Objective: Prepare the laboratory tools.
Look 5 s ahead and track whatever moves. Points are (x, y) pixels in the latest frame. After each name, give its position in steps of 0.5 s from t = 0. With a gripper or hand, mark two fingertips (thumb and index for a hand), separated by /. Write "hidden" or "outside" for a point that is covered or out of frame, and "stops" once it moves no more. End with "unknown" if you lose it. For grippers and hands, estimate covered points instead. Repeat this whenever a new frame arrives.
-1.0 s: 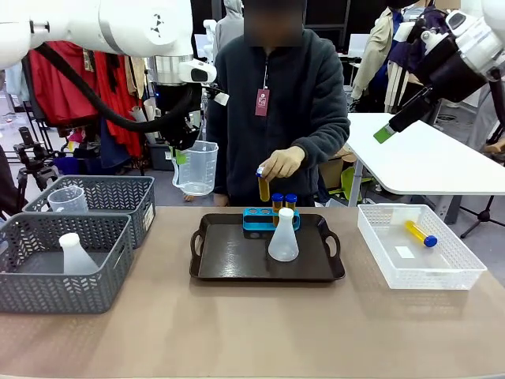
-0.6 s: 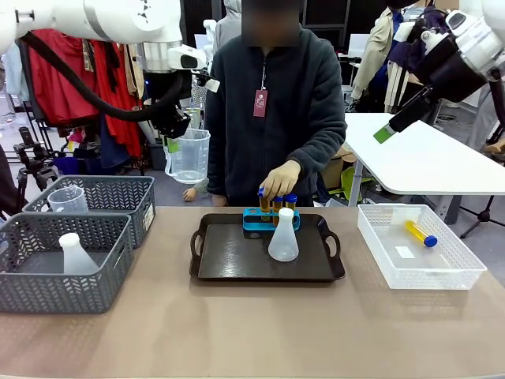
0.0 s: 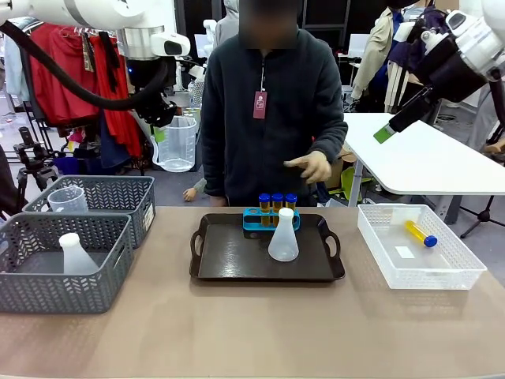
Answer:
clear plastic measuring cup: (175, 144) (181, 152) (187, 160) (201, 176) (222, 198) (230, 212) (236, 223) (237, 233) stops
blue-capped test tube of yellow liquid: (421, 234) (421, 234) (421, 234) (413, 230) (401, 225) (366, 186) (326, 138) (287, 92) (273, 57) (277, 29) (277, 20)
hand on the right: (284, 163)/(301, 176) (337, 191)/(356, 201) (389, 219)/(410, 225) (405, 227)/(423, 231) (395, 221)/(410, 223) (361, 178)/(375, 181) (320, 126)/(335, 129) (280, 79)/(294, 78) (274, 41)/(284, 38) (286, 13)/(298, 10) outside
robot's left gripper: (160, 140)/(157, 138) (161, 142)/(158, 140) (165, 146)/(162, 144) (192, 171)/(189, 169) (209, 196)/(207, 194) (215, 211)/(214, 209) (221, 222)/(220, 219) (221, 231)/(219, 228) (222, 233)/(217, 225) (222, 225)/(213, 209) (221, 219)/(211, 202)

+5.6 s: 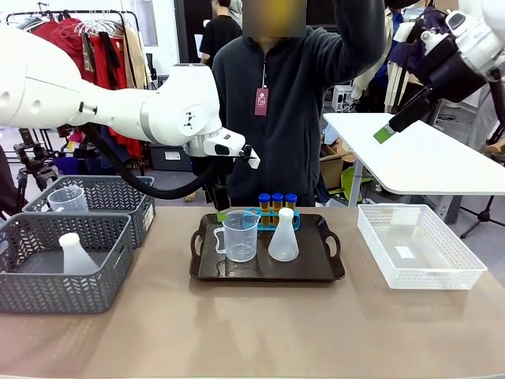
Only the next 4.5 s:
blue-capped test tube of yellow liquid: (279, 8) (269, 69) (259, 130) (254, 183) (253, 207) stops
hand on the right: outside outside (256, 146)/(254, 144) (254, 172)/(253, 174) (259, 178)/(265, 188) (287, 184)/(295, 195) (319, 202)/(324, 209) outside outside outside
robot's left gripper: (222, 220)/(212, 203) (218, 208)/(207, 193) (219, 172)/(207, 159) (203, 140)/(191, 126) (189, 120)/(179, 107) (182, 116)/(174, 105) stops

